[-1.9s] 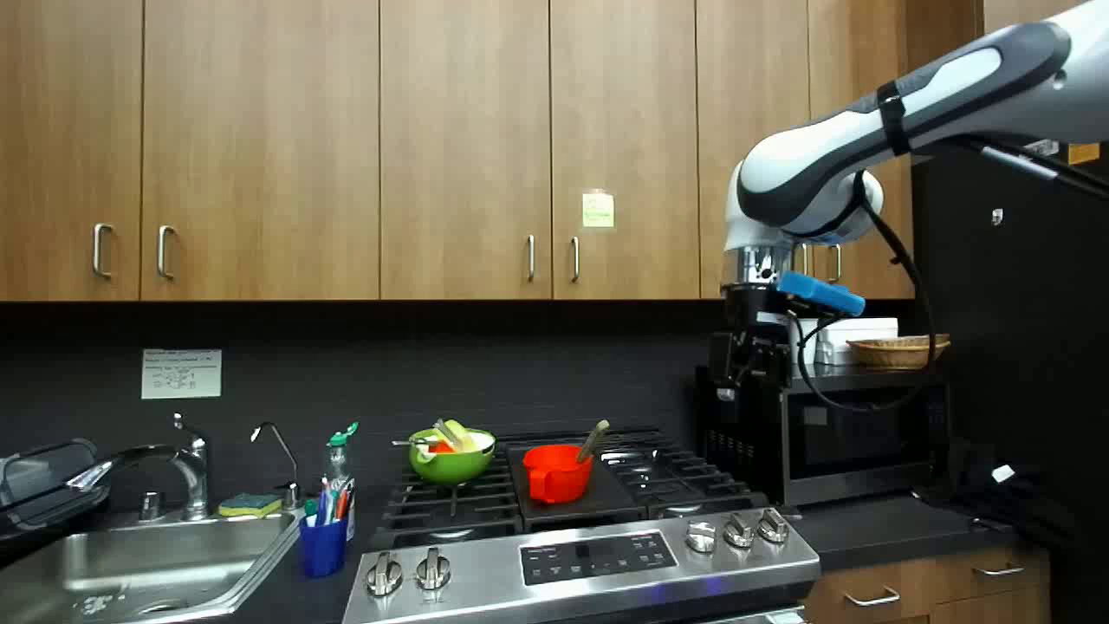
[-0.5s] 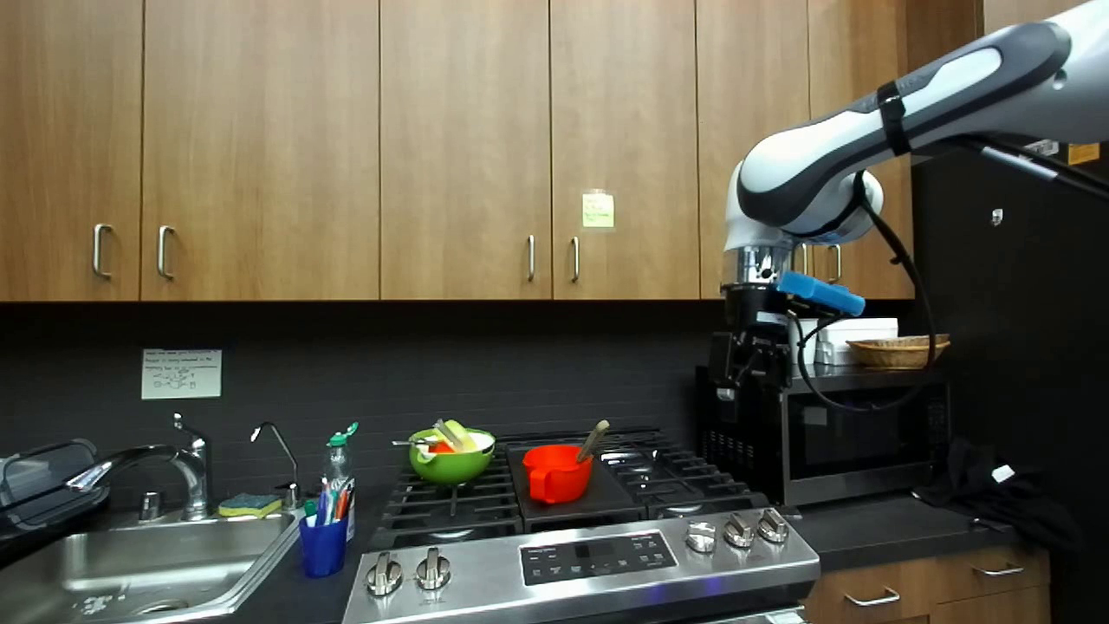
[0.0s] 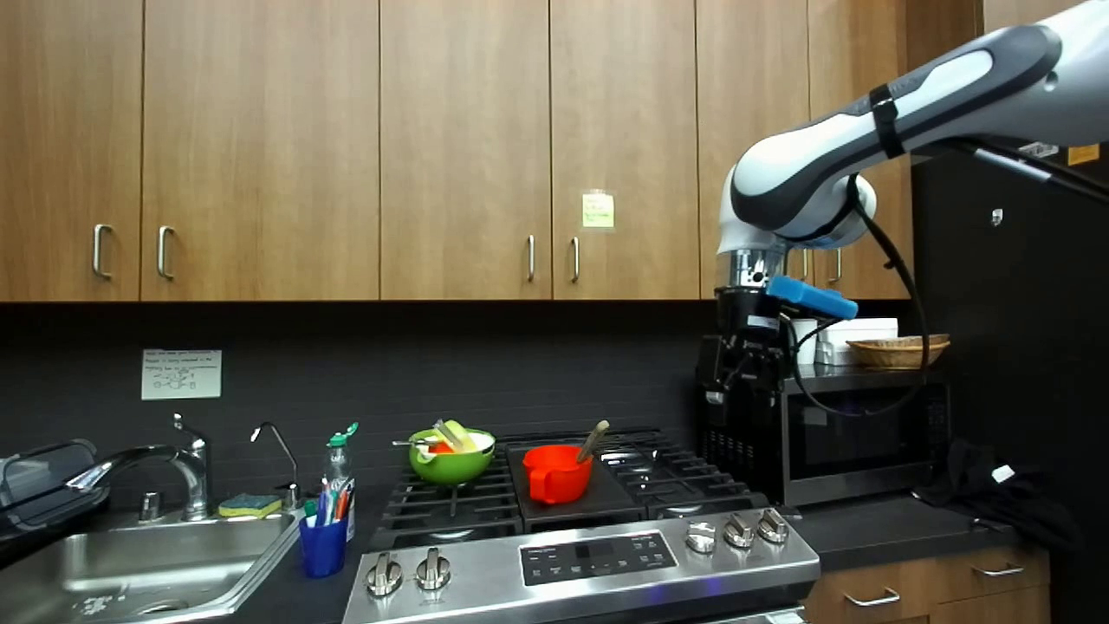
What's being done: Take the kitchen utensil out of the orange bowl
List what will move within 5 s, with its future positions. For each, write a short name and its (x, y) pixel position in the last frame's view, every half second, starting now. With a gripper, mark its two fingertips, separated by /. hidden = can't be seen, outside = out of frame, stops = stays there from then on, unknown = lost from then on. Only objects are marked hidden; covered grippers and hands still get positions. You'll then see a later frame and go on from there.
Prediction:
gripper: (758, 427)/(718, 427) (724, 430)/(682, 429) (689, 430)/(648, 430) (657, 421)/(616, 424) (675, 419)/(634, 425) (662, 419)/(619, 422) (651, 421)/(607, 425) (664, 431)/(622, 440) (654, 427)/(613, 437) (640, 404)/(599, 413) (600, 402)/(558, 409)

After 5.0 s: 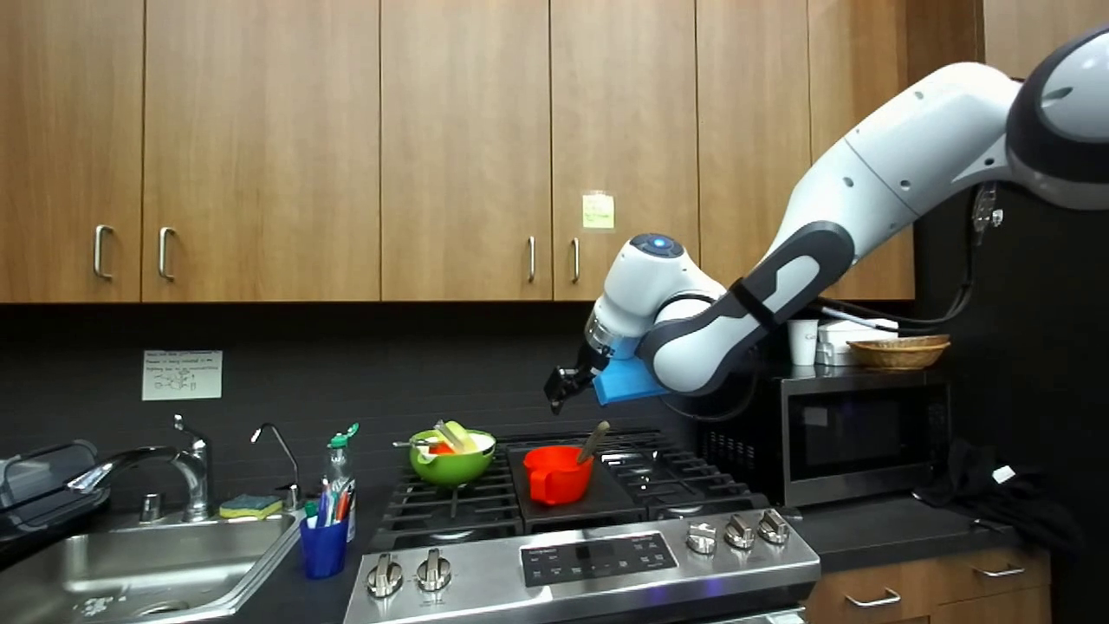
gripper: (600, 402)/(558, 409) (596, 409)/(555, 418) (603, 409)/(563, 421) (614, 412)/(576, 428) (625, 397)/(592, 419) (642, 394)/(614, 420) (668, 399)/(640, 424) (665, 403)/(634, 427) (663, 400)/(632, 423) (662, 400)/(630, 423) (652, 424)/(618, 449)

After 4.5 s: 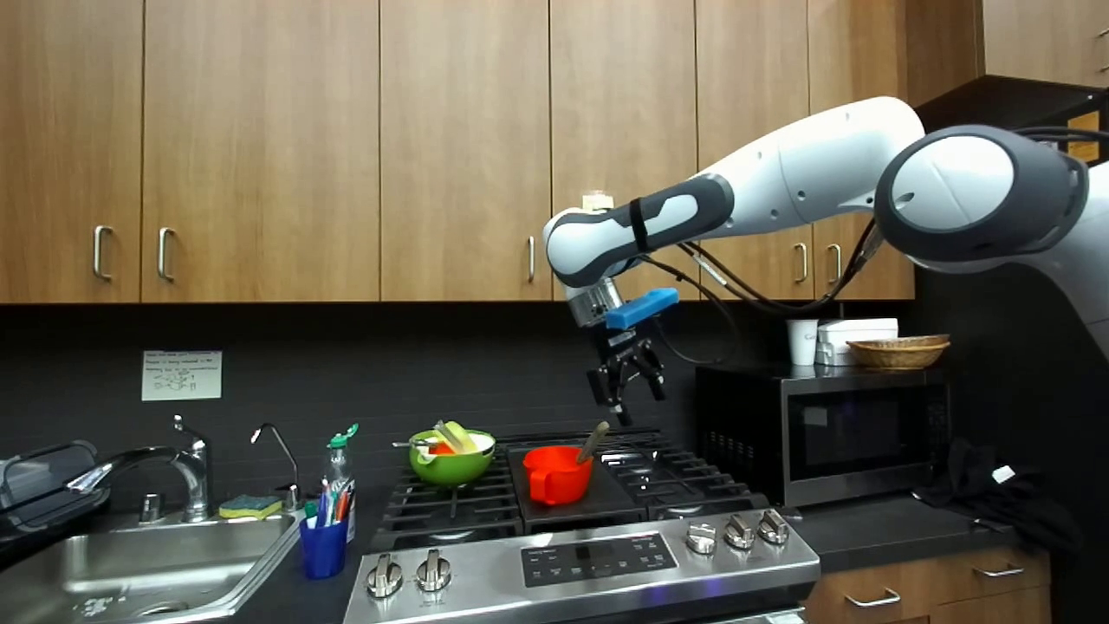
orange bowl with handle: (558, 475) (558, 475) (558, 475) (558, 475) (557, 476) (556, 477) (555, 476) (555, 475) (556, 475) (577, 464) (576, 466)
gripper: (662, 400)/(630, 423) (650, 427)/(616, 453) (637, 433)/(605, 463) (647, 417)/(615, 447) (640, 426)/(607, 455) (634, 436)/(602, 464) (633, 439)/(601, 467) (633, 439)/(601, 467) (629, 447)/(609, 465) (626, 454)/(616, 463) (625, 456)/(615, 466)

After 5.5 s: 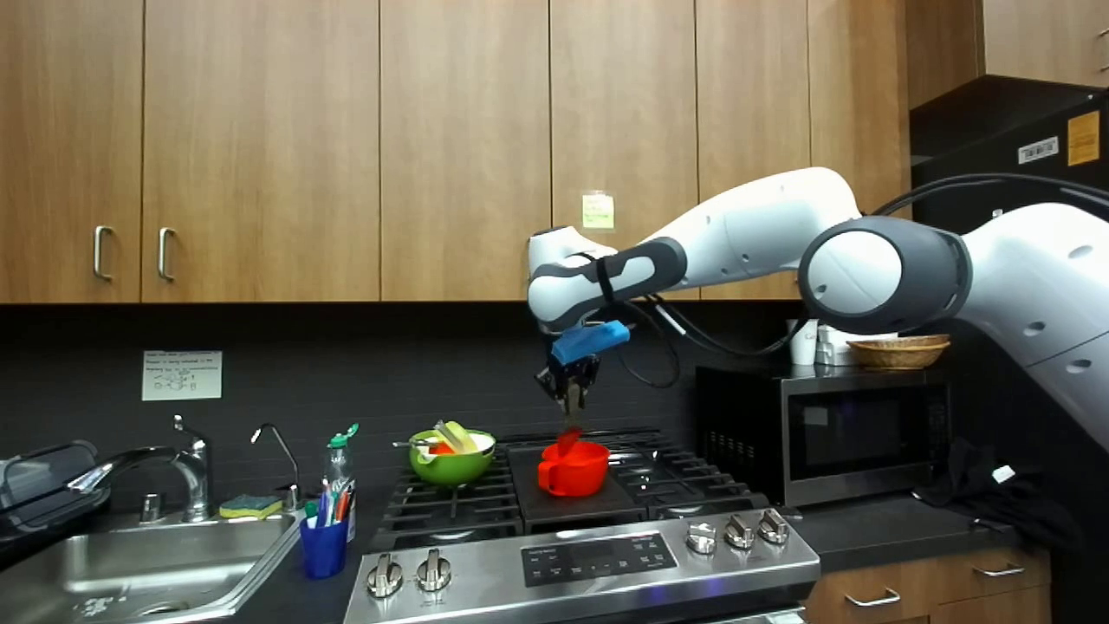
metal spatula with wooden handle: (570, 439) (564, 426) (565, 413) (569, 401) (574, 388) (587, 388) (602, 392) (617, 396) (621, 410) stops
gripper: (582, 405)/(570, 411) (569, 379)/(556, 383) (570, 379)/(557, 382) (573, 364)/(560, 366) (576, 346)/(563, 347) (587, 340)/(574, 341) (612, 334)/(599, 335) (620, 356)/(607, 357) (623, 368)/(610, 369) (626, 372)/(613, 372) (633, 373)/(620, 373)

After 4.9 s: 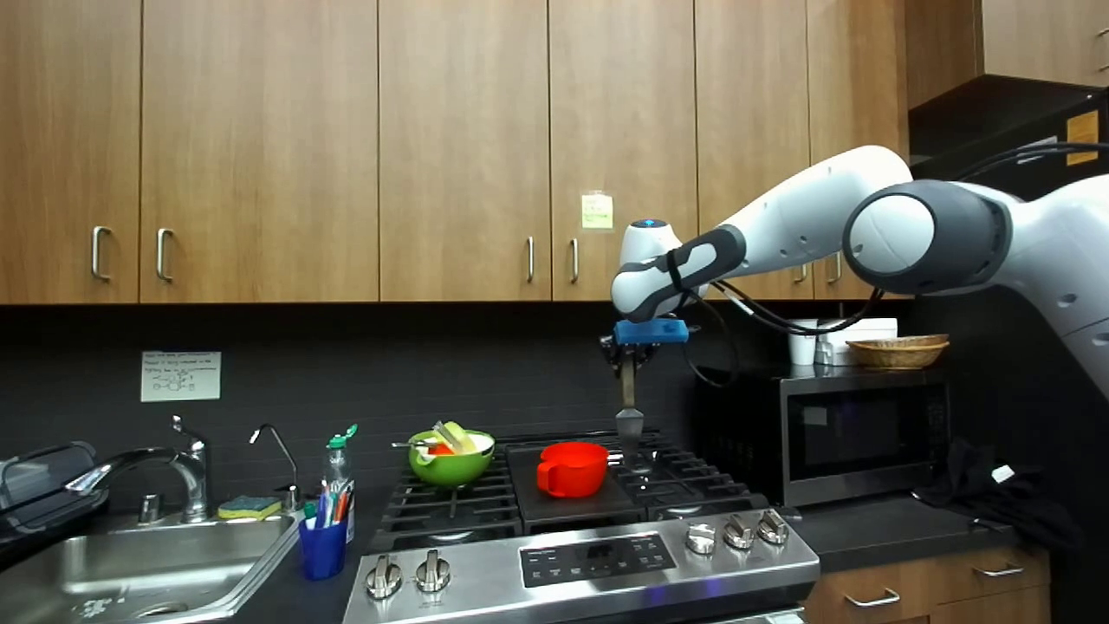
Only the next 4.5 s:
metal spatula with wooden handle: (629, 414) (611, 426) (598, 436) (598, 447) (600, 460) (601, 472) stops
gripper: (633, 373)/(621, 374) (621, 384)/(609, 383) (612, 394)/(600, 393) (613, 416)/(601, 415) (613, 445)/(600, 444) (621, 470)/(608, 470) (629, 473)/(608, 473) stops

